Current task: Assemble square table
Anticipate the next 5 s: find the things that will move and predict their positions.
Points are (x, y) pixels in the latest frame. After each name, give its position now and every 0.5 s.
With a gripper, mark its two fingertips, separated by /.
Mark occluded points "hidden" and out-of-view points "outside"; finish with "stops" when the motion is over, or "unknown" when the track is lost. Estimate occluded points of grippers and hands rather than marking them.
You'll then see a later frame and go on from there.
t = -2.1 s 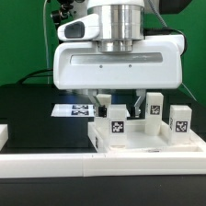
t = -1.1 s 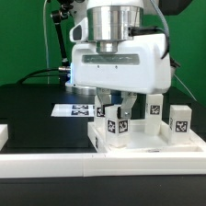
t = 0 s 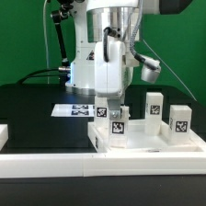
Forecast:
gripper: (118, 115)/(116, 119) (116, 113)/(122, 120) (109, 114)/(130, 119) (103, 115)/(138, 118) (98, 115)/(138, 117) (108, 116)/(126, 116) (109, 115)/(125, 117) (112, 115)/(122, 118) (115, 115)/(119, 118) (118, 115)/(116, 119) (116, 114)/(116, 121)

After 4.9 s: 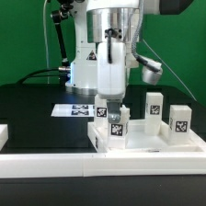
gripper: (118, 115)/(116, 120) (108, 114)/(124, 122) (103, 115)/(130, 120) (102, 116)/(138, 120) (100, 117)/(139, 119) (111, 118)/(128, 119) (112, 117)/(126, 119) (116, 117)/(125, 120) (121, 117)/(123, 120) (123, 117)/(120, 121) (126, 117)/(118, 122)

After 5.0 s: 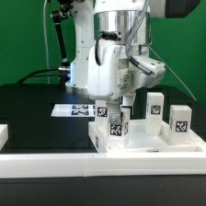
white table leg with tags: (118, 128) (118, 128) (118, 128) (118, 128) (118, 128) (117, 128) (117, 128) (118, 128) (118, 128) (117, 128) (113, 127)
white square tabletop with attached legs: (146, 136) (146, 136) (146, 136) (146, 136) (146, 136) (145, 136) (145, 136) (146, 136) (148, 137) (150, 137) (148, 137)
gripper: (126, 117)/(118, 122) (122, 114)/(126, 123) (116, 115)/(134, 123) (104, 117)/(137, 123) (99, 118)/(137, 122) (109, 119)/(126, 121) (110, 119)/(125, 121) (115, 119)/(123, 122) (117, 118)/(121, 122) (120, 118)/(119, 122) (117, 118)/(111, 121)

